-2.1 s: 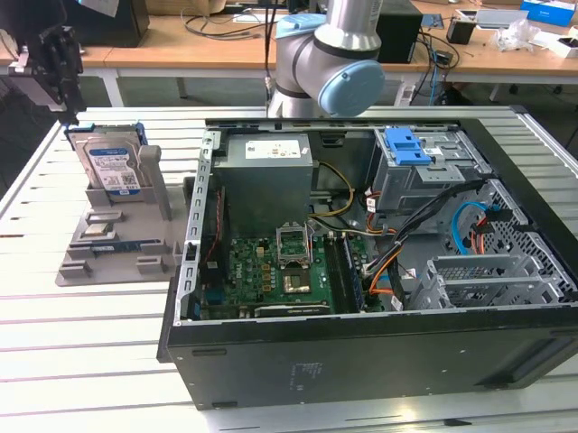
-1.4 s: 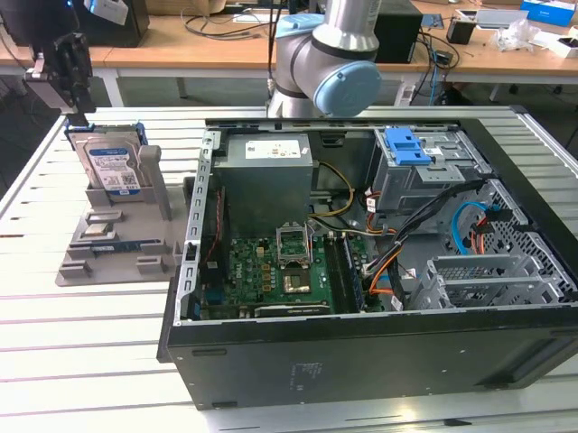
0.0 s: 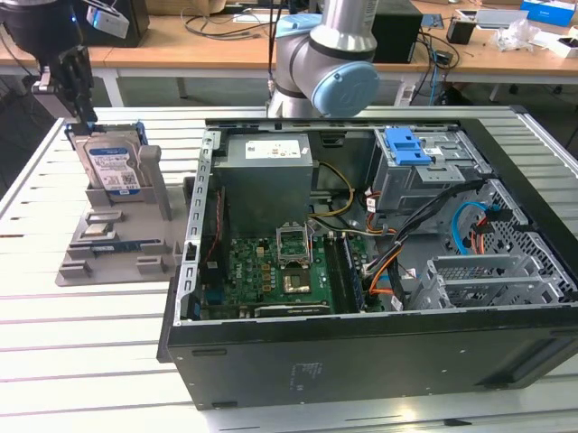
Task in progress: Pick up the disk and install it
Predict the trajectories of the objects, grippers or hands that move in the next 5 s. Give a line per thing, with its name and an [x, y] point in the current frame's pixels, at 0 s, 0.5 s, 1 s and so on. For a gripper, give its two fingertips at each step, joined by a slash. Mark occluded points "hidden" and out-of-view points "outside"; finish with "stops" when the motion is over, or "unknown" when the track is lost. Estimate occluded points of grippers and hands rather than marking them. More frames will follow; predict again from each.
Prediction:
hard drive in blue caddy: [112, 162] [112, 162] [112, 162] [112, 162] [112, 162] [112, 161] [112, 161] [112, 161] [111, 158] [110, 153] [109, 148]
robot gripper: [81, 135]/[91, 121] [86, 144]/[95, 129] [89, 150]/[97, 135] [90, 154]/[98, 141] [91, 154]/[98, 142] [91, 154]/[98, 143] [91, 154]/[98, 143] [91, 154]/[98, 143] [90, 151]/[97, 139] [87, 146]/[94, 134] [85, 140]/[93, 129]

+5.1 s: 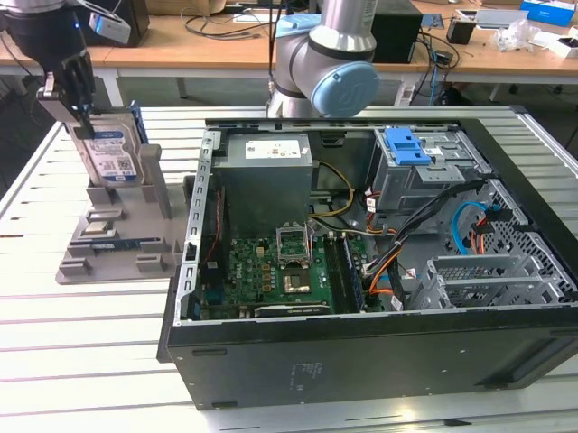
hard drive in blue caddy: [108, 147] [107, 143] [106, 139] [104, 133] [102, 126] [99, 115] [97, 106] [94, 97] [92, 90] [90, 83] [87, 72]
robot gripper: [85, 139]/[92, 128] [83, 134]/[90, 124] [81, 130]/[89, 119] [79, 123]/[86, 112] [76, 116]/[83, 105] [71, 103]/[79, 93] [68, 94]/[75, 84] [64, 84]/[72, 74] [61, 76]/[69, 66] [58, 69]/[66, 60] [53, 56]/[61, 47]

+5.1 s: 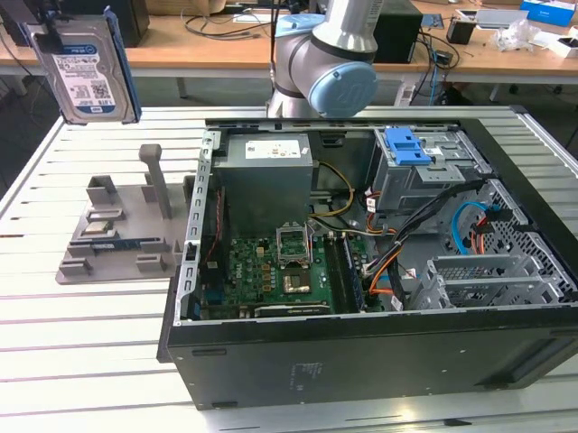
hard drive in blue caddy: [87, 69] [84, 60] [82, 50] [79, 41] [77, 32] [75, 26] [79, 23] [88, 23] [108, 23] [127, 23] [166, 23]
robot gripper: [52, 53]/[61, 44] [48, 42]/[57, 34] [43, 31]/[52, 23] [39, 20]/[48, 13] [35, 12]/[44, 5] outside outside outside outside outside outside

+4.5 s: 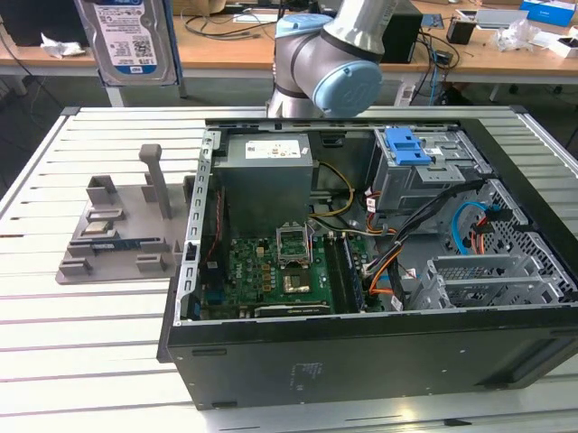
hard drive in blue caddy: [127, 23] [166, 23] [189, 23] [211, 23] [237, 23] [265, 23] [284, 23] [296, 24] [301, 29] [303, 34] [305, 39]

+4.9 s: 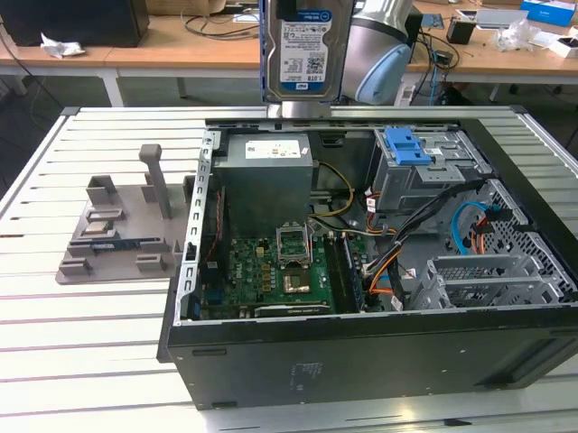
hard drive in blue caddy: [304, 38] [307, 43] [309, 47] [311, 51] [313, 55] [315, 59] [317, 64] [320, 71] [321, 76] [323, 81] [325, 85]
robot gripper: [286, 19]/[286, 11] [288, 23]/[288, 15] [290, 28]/[290, 18] [291, 31]/[291, 22] [293, 35]/[293, 25] [295, 38]/[294, 28] [298, 44]/[297, 34] [299, 50]/[298, 39] [301, 54]/[300, 43] [302, 59]/[301, 48] [303, 64]/[302, 52]

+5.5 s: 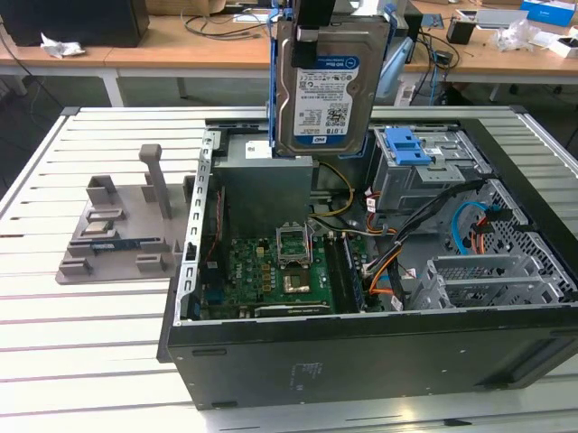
hard drive in blue caddy: [327, 89] [328, 92] [330, 95] [332, 98] [333, 101] [335, 103] [337, 107] [341, 112] [346, 121] [352, 133] [358, 144]
robot gripper: [304, 68]/[303, 56] [305, 70]/[305, 58] [307, 73]/[306, 60] [308, 76]/[307, 63] [310, 78]/[308, 65] [311, 81]/[310, 68] [313, 84]/[311, 70] [317, 90]/[315, 76] [322, 99]/[320, 84] [327, 110]/[325, 94] [332, 121]/[330, 104]

